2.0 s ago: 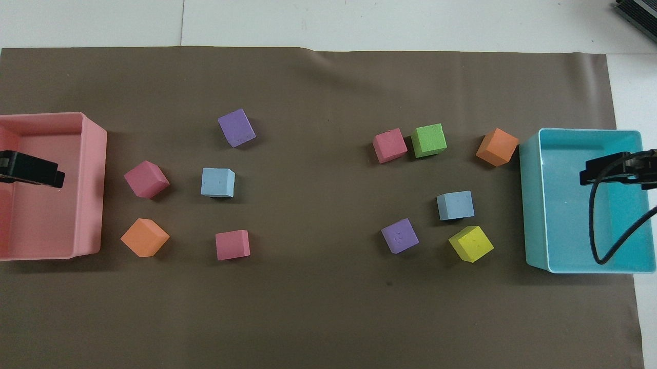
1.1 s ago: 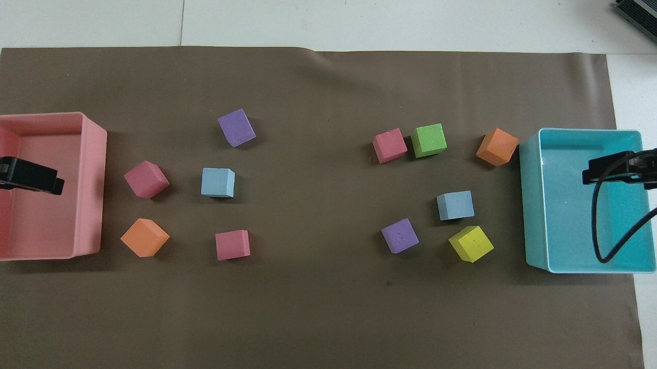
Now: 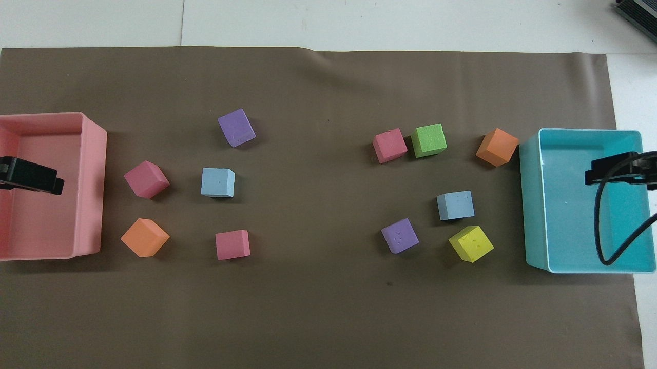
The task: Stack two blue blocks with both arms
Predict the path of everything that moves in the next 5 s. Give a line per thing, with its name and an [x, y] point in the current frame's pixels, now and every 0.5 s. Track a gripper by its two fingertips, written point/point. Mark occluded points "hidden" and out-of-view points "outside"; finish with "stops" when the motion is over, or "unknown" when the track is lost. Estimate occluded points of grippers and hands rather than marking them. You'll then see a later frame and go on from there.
robot's right gripper: [648, 182]/[590, 178] [648, 182]/[590, 178] [648, 182]/[590, 178] [645, 182]/[587, 178] [637, 187]/[580, 184] [570, 188]/[522, 188] [500, 180]/[462, 193] [483, 194]/[448, 201] [475, 198]/[441, 204] [467, 203]/[436, 210] [462, 203]/[441, 208]

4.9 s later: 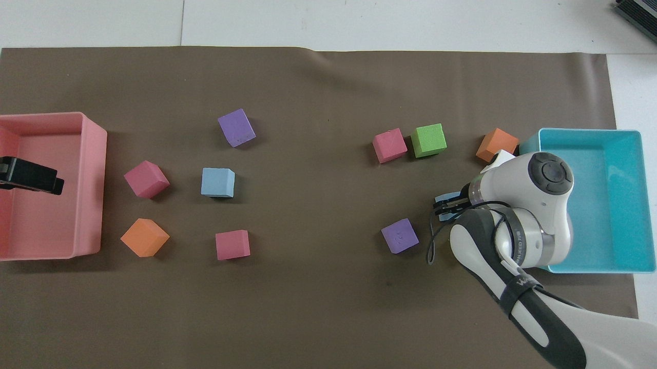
light blue block: [453, 205] [457, 192] [454, 178] [361, 199] [338, 201] [336, 207] stops
robot's left gripper: [56, 186]/outside [56, 186]/outside [56, 186]/outside [56, 186]/outside [56, 186]/outside [56, 186]/outside [56, 186]/outside [56, 186]/outside [56, 187]/outside [58, 186]/outside [83, 169]/[22, 162]
robot's right gripper: [462, 204]/[440, 209] [471, 184]/[447, 188] [424, 187]/[398, 189] [374, 200]/[349, 200] [348, 201]/[324, 199] [348, 209]/[325, 207] [347, 209]/[324, 208] [353, 208]/[319, 207] [363, 191]/[326, 188] [426, 168]/[384, 165] [436, 171]/[398, 163]

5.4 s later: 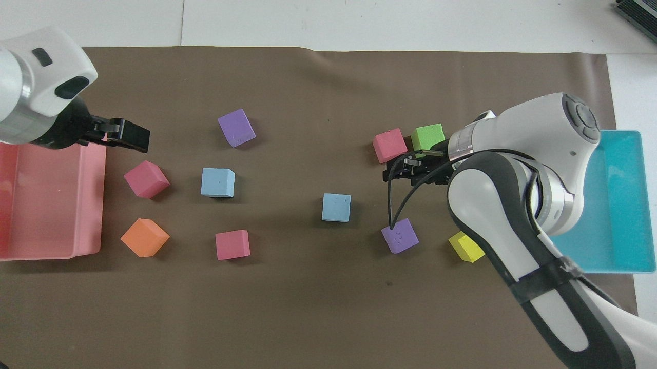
light blue block: [218, 182] [218, 182] [218, 182] [218, 182] [218, 182] [218, 182] [215, 180] [213, 177] [312, 192] hidden hidden
robot's left gripper: [141, 145]/[86, 139] [200, 144]/[153, 140] [224, 161]/[183, 158] [230, 175]/[192, 171] [235, 181]/[199, 177] [233, 180]/[201, 177] [228, 178]/[206, 176] [245, 164]/[220, 163] [322, 186]/[297, 184] [348, 203]/[324, 202] [352, 198]/[328, 197]
robot's right gripper: [412, 180]/[385, 176] [380, 187]/[378, 186] [366, 194]/[366, 194] [360, 203]/[360, 203] stops

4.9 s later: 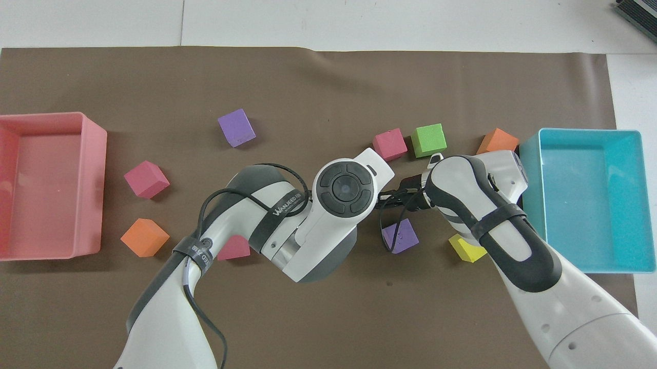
robot's left gripper: [353, 198]/[329, 198] [350, 200]/[326, 199] [348, 201]/[325, 200] [356, 200]/[317, 198] [328, 182]/[283, 181] [211, 152]/[159, 148] [123, 160]/[66, 154] [85, 188]/[22, 181] [78, 193]/[14, 186] stops
robot's right gripper: [361, 207]/[361, 207] [361, 207]/[361, 207] [361, 207]/[361, 207] [361, 207]/[361, 207] [362, 205]/[362, 205] [388, 187]/[388, 187] [453, 170]/[431, 173] [532, 158]/[492, 164] [592, 153]/[546, 157] outside/[610, 166] outside/[602, 181]

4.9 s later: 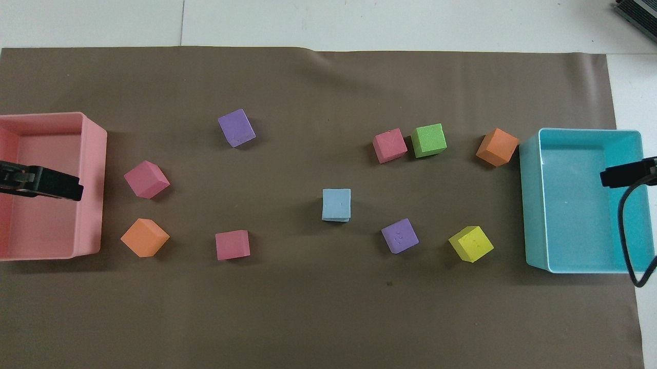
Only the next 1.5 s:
robot's right gripper: outside/[607, 177] [641, 189]/[582, 186] [649, 190]/[590, 186] [648, 189]/[589, 187]

